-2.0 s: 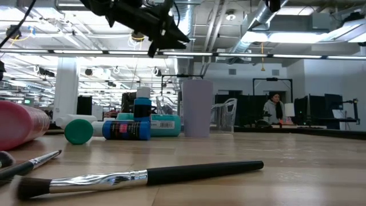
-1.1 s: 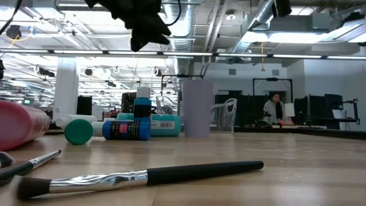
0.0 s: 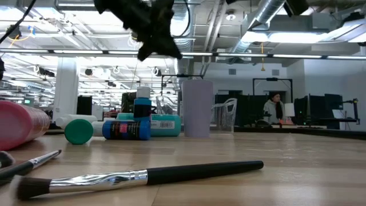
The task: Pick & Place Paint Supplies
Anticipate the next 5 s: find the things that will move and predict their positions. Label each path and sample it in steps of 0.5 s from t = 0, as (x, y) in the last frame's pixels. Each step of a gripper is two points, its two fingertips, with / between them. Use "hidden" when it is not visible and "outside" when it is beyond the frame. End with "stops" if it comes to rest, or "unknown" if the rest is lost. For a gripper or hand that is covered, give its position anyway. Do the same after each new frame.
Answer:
robot's left gripper: (183, 57)/(183, 57) (171, 53)/(171, 53) (123, 79)/(123, 79) (103, 71)/(103, 71) (102, 82)/(103, 77) (104, 87)/(106, 77) (106, 86)/(109, 75) stops
robot's right gripper: (228, 3)/(228, 3) (228, 4)/(228, 4) (229, 3)/(229, 3) (230, 5)/(230, 5) (230, 5)/(230, 5) (230, 5)/(230, 5) (229, 3)/(229, 3) (229, 3)/(229, 3) (229, 3)/(229, 3) (228, 3)/(230, 6) outside/(234, 15)

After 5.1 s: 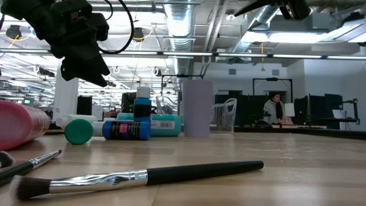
robot's left gripper: (107, 85)/(109, 74) (108, 84)/(108, 75) (120, 93)/(121, 87) (136, 107)/(138, 102) (145, 107)/(149, 103) (147, 106)/(149, 102) (146, 107)/(148, 102) (148, 106)/(149, 101) (147, 115)/(149, 112) (150, 119)/(152, 117) (151, 119)/(154, 117)
robot's right gripper: outside/(234, 15) outside/(235, 16) (212, 40)/(224, 56) (208, 40)/(218, 55) stops

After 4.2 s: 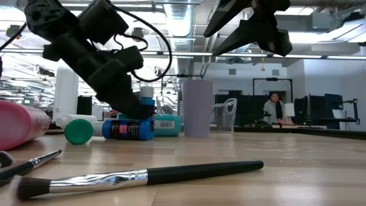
light blue paint bottle: (146, 113) (146, 113) (146, 113) (146, 109) (140, 85) (118, 43) (109, 27) stops
robot's left gripper: (147, 121)/(149, 119) (151, 119)/(153, 117) (151, 119)/(154, 117) (151, 119)/(153, 117) (147, 92)/(147, 87) (125, 44)/(119, 29) (120, 35)/(113, 19) stops
robot's right gripper: (206, 38)/(216, 53) (206, 38)/(216, 53) (206, 38)/(216, 53) (202, 33)/(213, 49) (169, 5)/(177, 22) outside/(161, 6) outside outside/(140, 13) outside/(139, 13) outside/(127, 21) outside/(122, 22)

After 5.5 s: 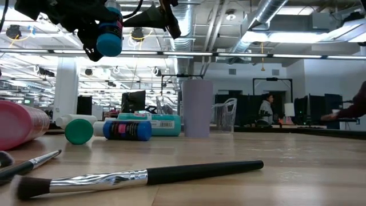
light blue paint bottle: (110, 29) (109, 28) (109, 29) (109, 29) (109, 29) (108, 29) (108, 29) (124, 27) (149, 15) (178, 24) (193, 38)
robot's left gripper: (121, 36)/(115, 20) (121, 36)/(115, 20) (121, 36)/(115, 20) (120, 38)/(114, 22) (121, 37)/(114, 21) (120, 36)/(113, 20) (119, 35)/(112, 18) (121, 38)/(112, 13) (123, 38)/(113, 4) (122, 37)/(114, 6) (130, 45)/(128, 19)
robot's right gripper: outside/(123, 23) outside/(123, 21) outside/(120, 24) outside/(112, 30) outside/(113, 29) (98, 3)/(111, 26) (102, 11)/(109, 23) (114, 17)/(121, 27) outside/(142, 6) (172, 14)/(177, 17) (180, 35)/(185, 36)

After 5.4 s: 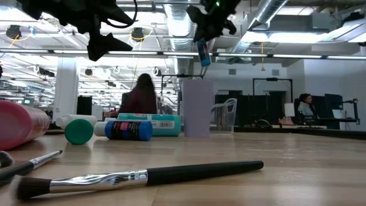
light blue paint bottle: (203, 50) (204, 71) (204, 93) (205, 110) hidden hidden hidden hidden hidden hidden hidden
robot's left gripper: (133, 48)/(134, 24) (135, 63)/(140, 41) (142, 77)/(149, 57) (142, 76)/(149, 57) (142, 76)/(149, 57) (142, 75)/(149, 57) (143, 75)/(149, 57) (143, 75)/(149, 57) (142, 75)/(148, 55) (141, 73)/(144, 50) (138, 65)/(137, 37)
robot's right gripper: (195, 43)/(199, 44) (199, 73)/(204, 74) (194, 99)/(199, 100) (193, 106)/(198, 107) (195, 106)/(204, 108) (195, 106)/(204, 108) (195, 109)/(207, 112) (195, 102)/(210, 105) (206, 73)/(221, 78) (203, 46)/(217, 56) (195, 28)/(209, 44)

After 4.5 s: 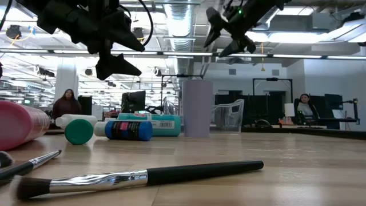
robot's left gripper: (141, 73)/(144, 50) (138, 65)/(137, 37) (134, 26)/outside outside (62, 17)/outside (51, 56)/(12, 38) (49, 101)/(11, 92) (34, 120)/outside (17, 122)/outside (16, 115)/outside (27, 117)/outside
robot's right gripper: (203, 46)/(217, 56) (195, 28)/(209, 44) outside/(195, 9) outside outside outside outside outside stops

